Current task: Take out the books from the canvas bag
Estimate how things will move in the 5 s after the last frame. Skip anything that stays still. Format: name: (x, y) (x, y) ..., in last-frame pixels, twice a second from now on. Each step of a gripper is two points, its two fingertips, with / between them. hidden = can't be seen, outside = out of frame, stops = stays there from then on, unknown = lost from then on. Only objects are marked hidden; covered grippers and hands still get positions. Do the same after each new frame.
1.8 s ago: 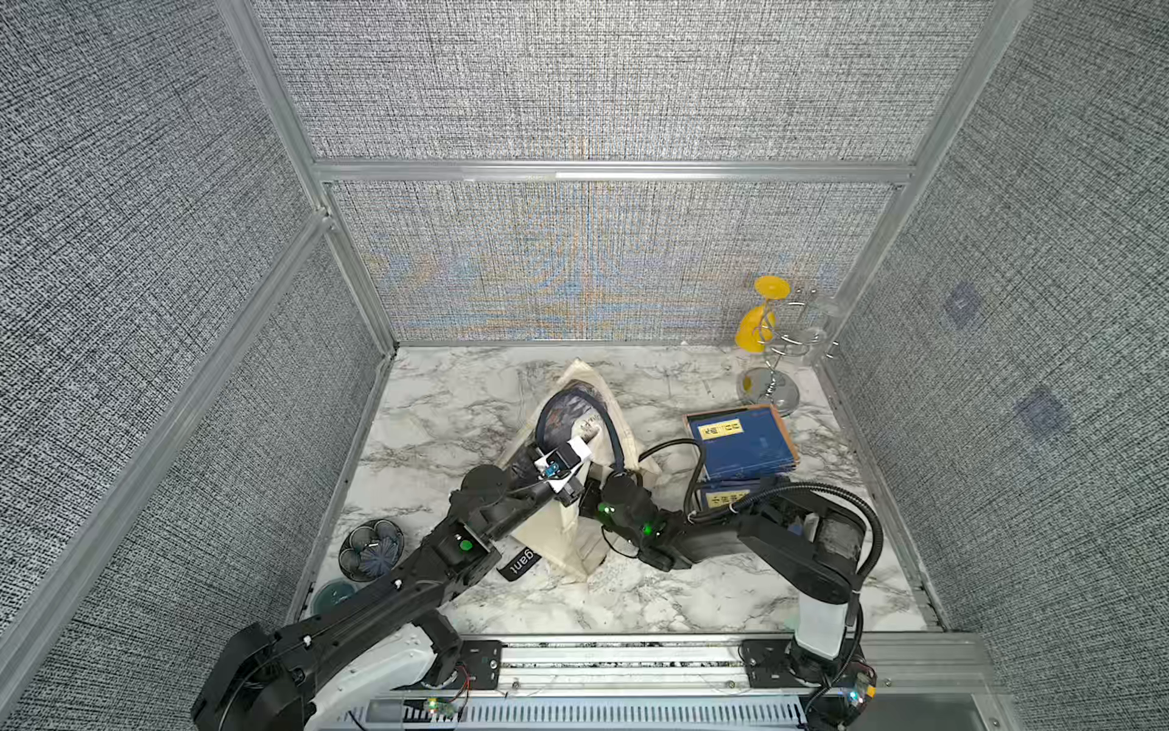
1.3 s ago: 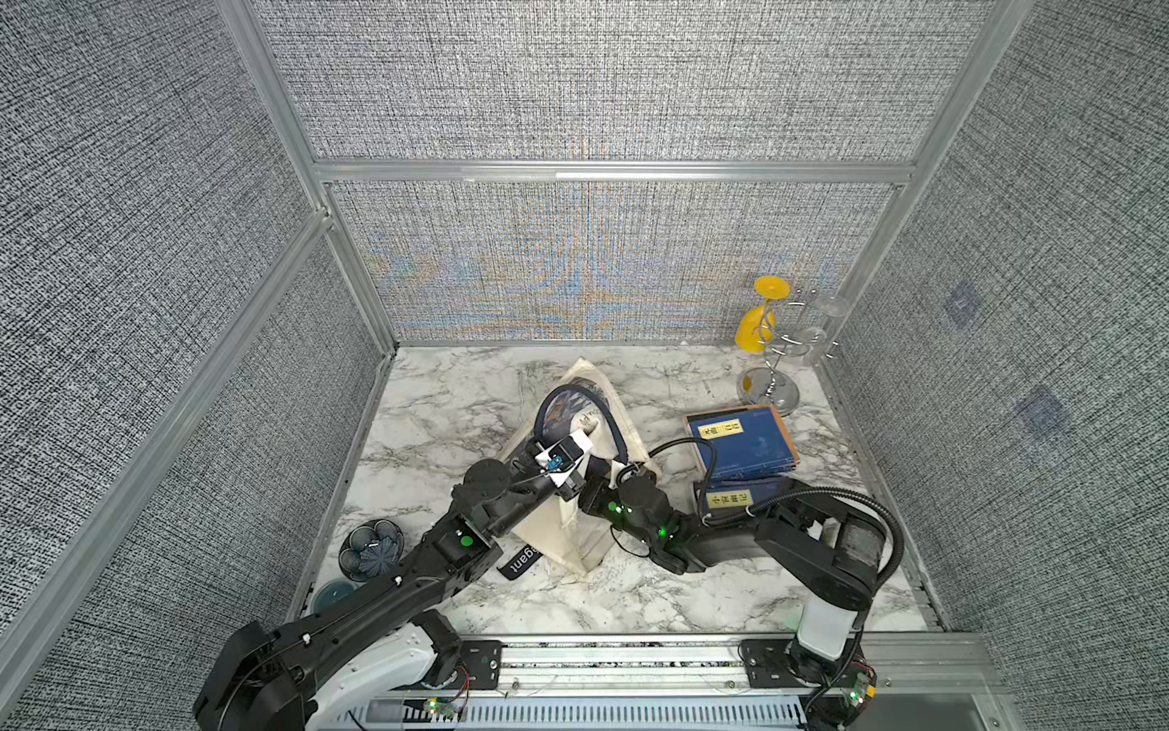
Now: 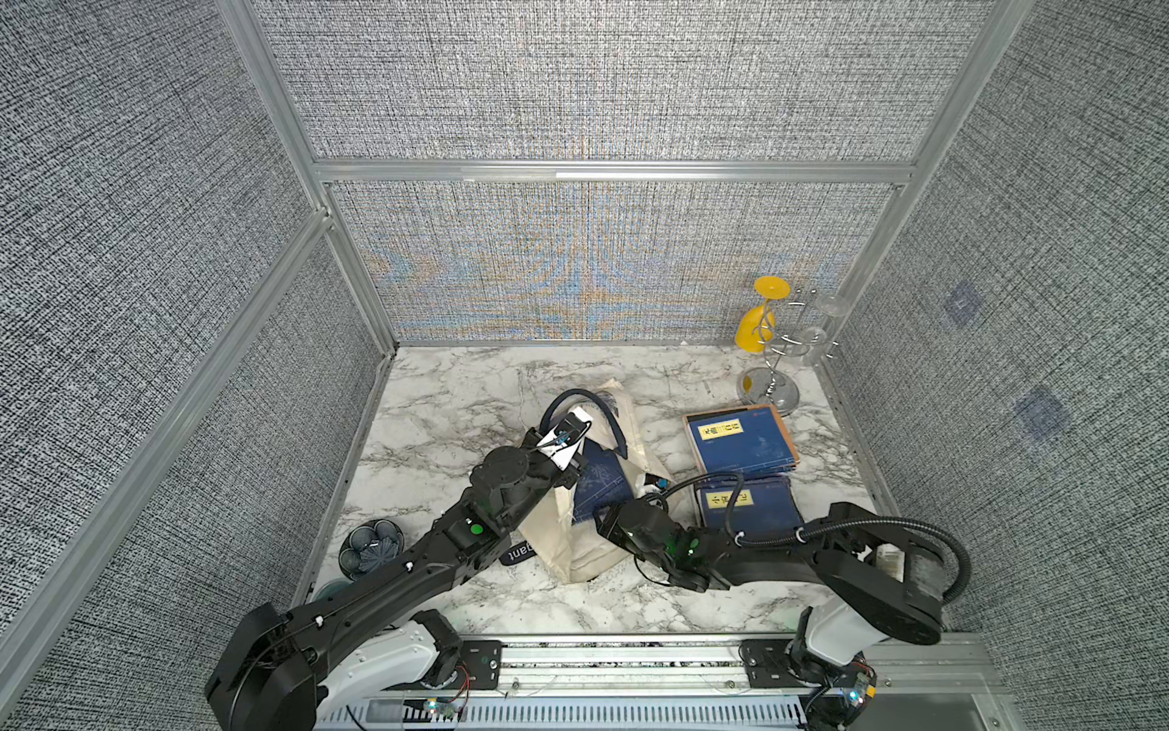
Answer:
robot's right gripper: (595, 510)/(612, 521) (602, 502)/(616, 511) (598, 491)/(604, 494) (606, 489)/(607, 489) (620, 496)/(621, 496) (604, 509)/(617, 515) (586, 502)/(597, 507) (581, 503)/(584, 504) (588, 500)/(588, 500) (609, 498)/(610, 498) (623, 498)/(624, 498)

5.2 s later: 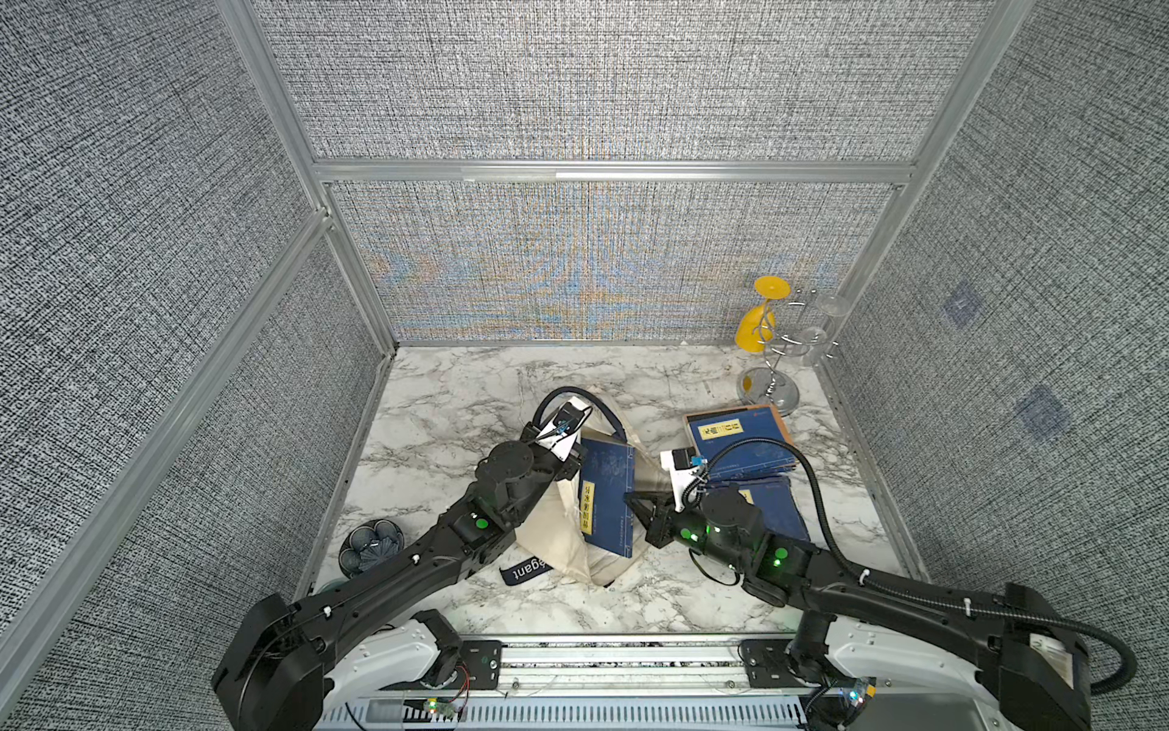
blue book with yellow label: (605, 497) (616, 495) (720, 470) (771, 503) (755, 513) (749, 518) stops
robot's right gripper: (624, 497)/(625, 497) (643, 497)/(644, 496) (736, 480)/(737, 480) (781, 512)/(781, 513) (771, 530)/(772, 531) (757, 531)/(766, 549) (746, 521)/(764, 551) (688, 498)/(718, 518) (615, 516)/(645, 519) (586, 522)/(612, 524) (573, 523)/(597, 529)

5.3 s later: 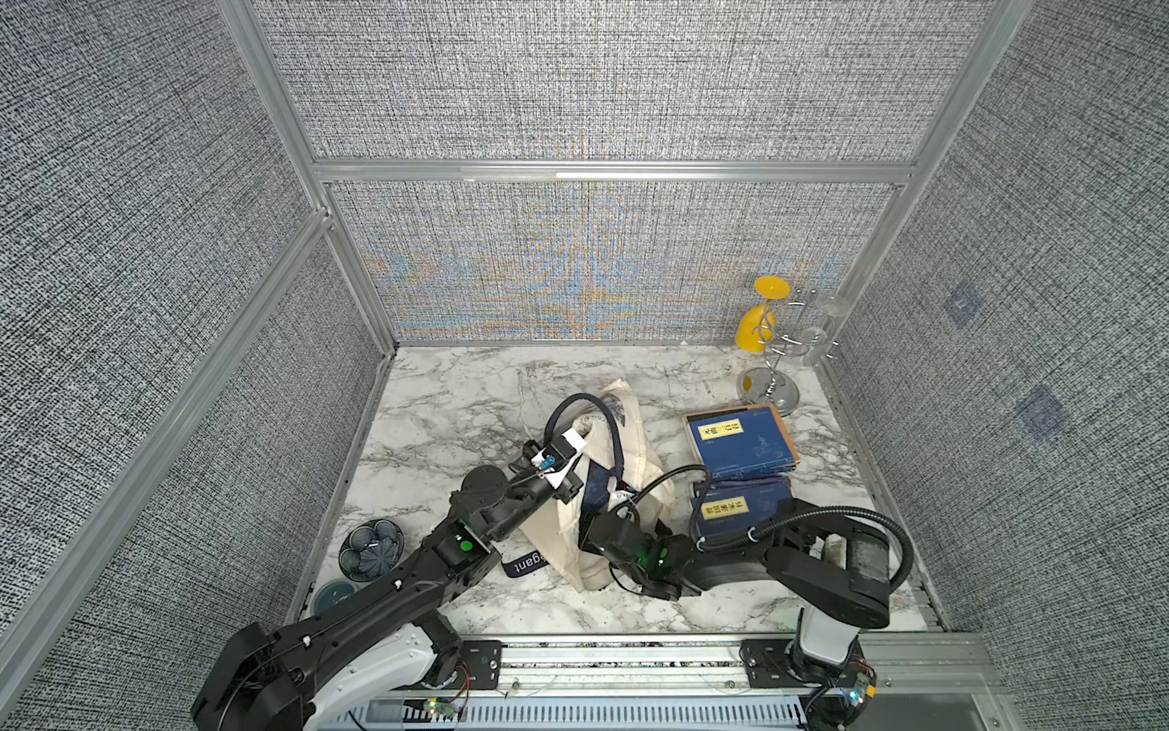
cream canvas bag: (586, 490) (584, 484) (582, 478) (580, 472) (575, 466) (579, 466) (584, 471) (587, 480) stops
blue patterned book with yellow label: (579, 479) (580, 477) (580, 475) (581, 473) hidden hidden hidden (587, 475) (597, 478) (625, 473) (674, 464)
robot's left gripper: (594, 431)/(595, 433) (601, 440)/(603, 442) (599, 431)/(600, 433) (599, 433)/(601, 434) (600, 432)/(601, 433) (597, 428)/(599, 430) (588, 414)/(590, 415) (579, 406)/(581, 407) (573, 403)/(575, 404) stops
robot's right gripper: (570, 513)/(592, 520) (570, 491)/(582, 494) (576, 486)/(584, 488) (577, 478)/(588, 481) (569, 471)/(575, 473) (566, 463)/(566, 463) (572, 469)/(573, 469) (586, 475)/(587, 475) (605, 487)/(606, 487) (649, 481)/(649, 481) (684, 481)/(684, 481)

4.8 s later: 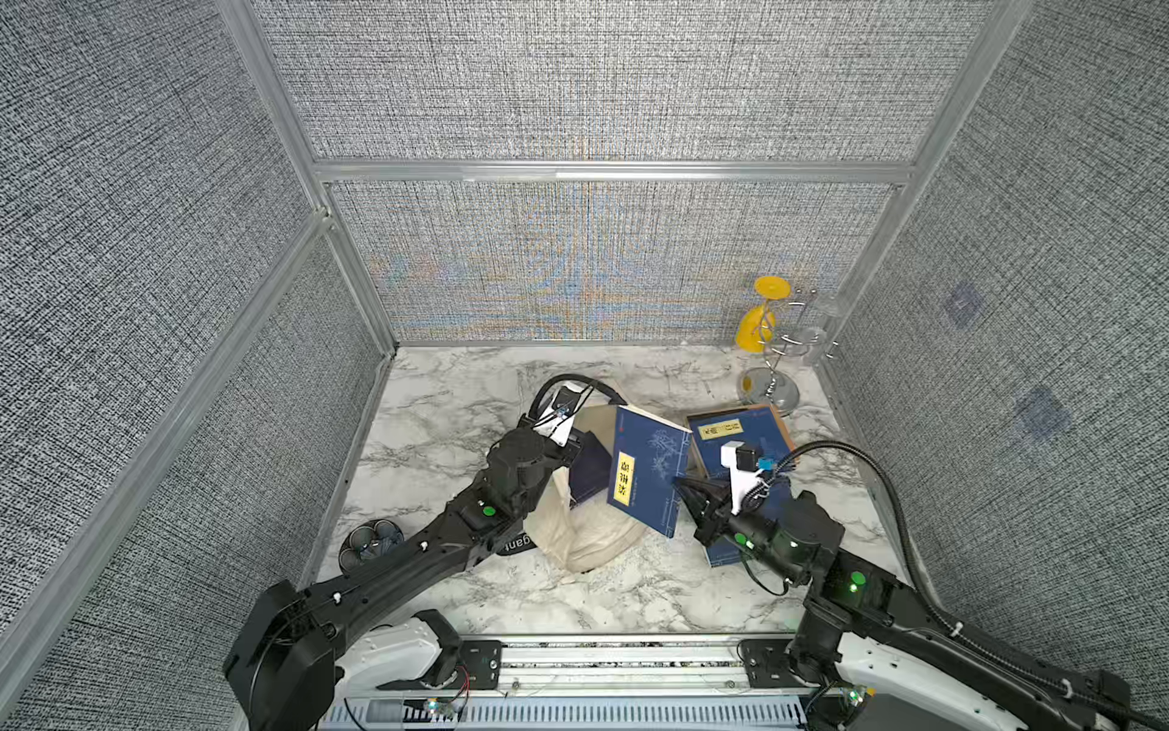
blue patterned book with yellow label: (648, 470) (712, 455) (773, 485) (759, 514) (747, 521) stops
robot's left gripper: (567, 399)/(568, 400) (566, 401)/(568, 401) (567, 401)/(568, 402) (567, 401)/(568, 402) (568, 402)/(570, 403) (568, 403)/(569, 403) (570, 403)/(571, 404) (572, 405)/(573, 406) (574, 408)/(576, 409) (579, 417)/(581, 418) (585, 434)/(586, 435)
robot's right gripper: (674, 479)/(675, 479) (731, 471)/(732, 471) (790, 502)/(790, 503) (777, 531)/(777, 532) (758, 538)/(758, 539) (756, 524)/(772, 555) (677, 504)/(707, 522) (600, 515)/(631, 521) (566, 518)/(596, 525) (566, 506)/(594, 517) (574, 490)/(597, 500)

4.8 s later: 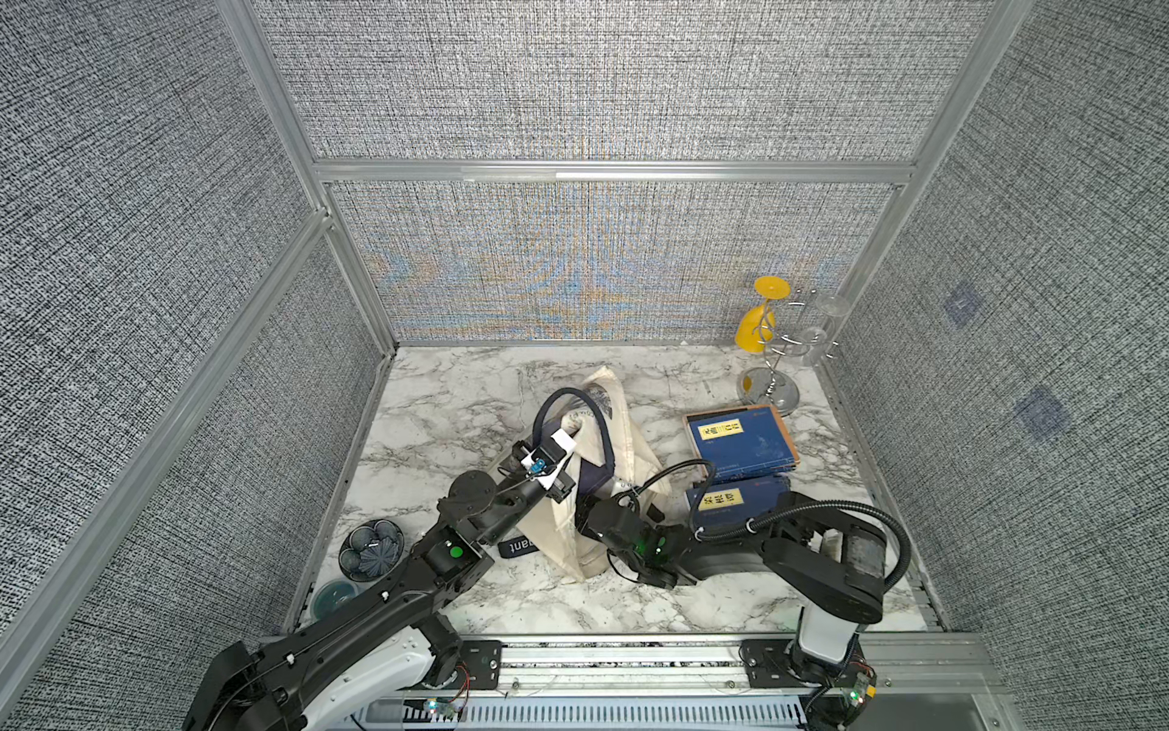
robot's right gripper: (571, 498)/(597, 510) (565, 486)/(584, 492) (565, 475)/(579, 479) (574, 474)/(584, 477) (582, 477)/(586, 478) (587, 479)/(591, 480) (575, 479)/(587, 482) (562, 473)/(572, 475) (561, 476)/(565, 477) (583, 477)/(583, 477) (604, 482)/(605, 482)

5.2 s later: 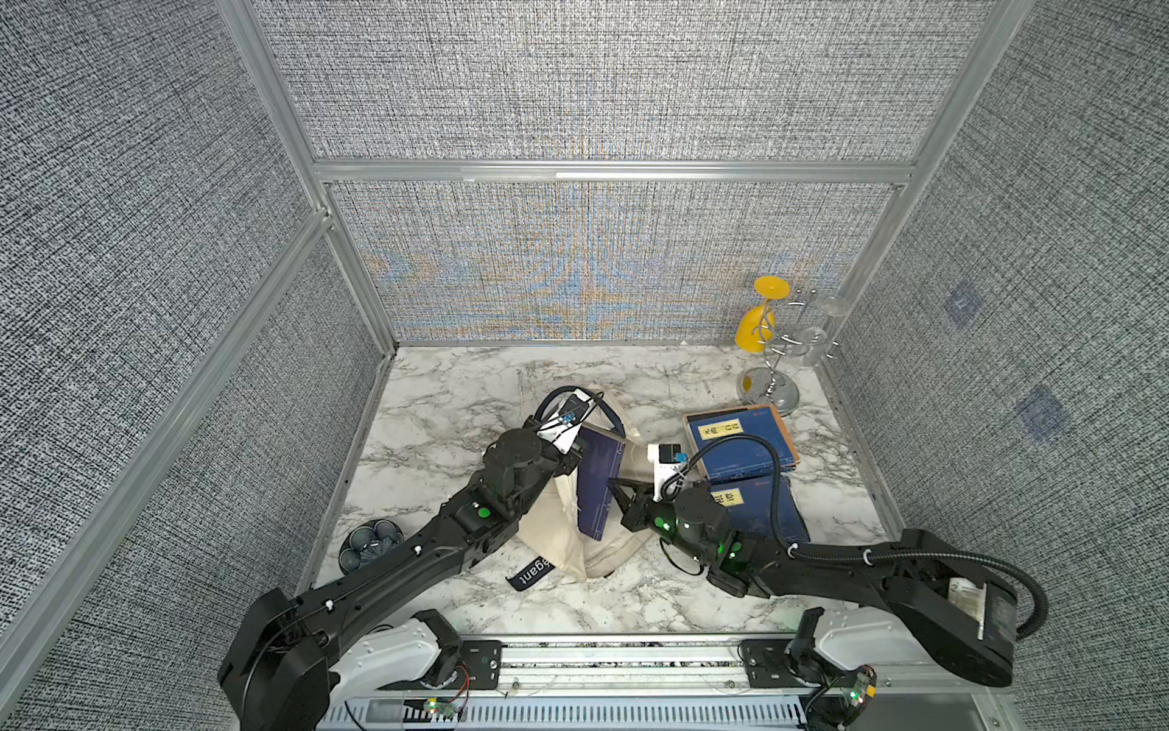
dark purple book with yellow label: (595, 482) (612, 479) (669, 474) (746, 488) (755, 510) (748, 512) stops
robot's right gripper: (609, 482)/(610, 482) (635, 482)/(635, 482) (699, 471)/(699, 471) (773, 498)/(774, 499) (780, 524)/(781, 524) (760, 528)/(765, 537) (752, 513)/(770, 539) (673, 498)/(699, 505) (628, 525)/(651, 529) (624, 531)/(647, 538) (615, 521)/(629, 525)

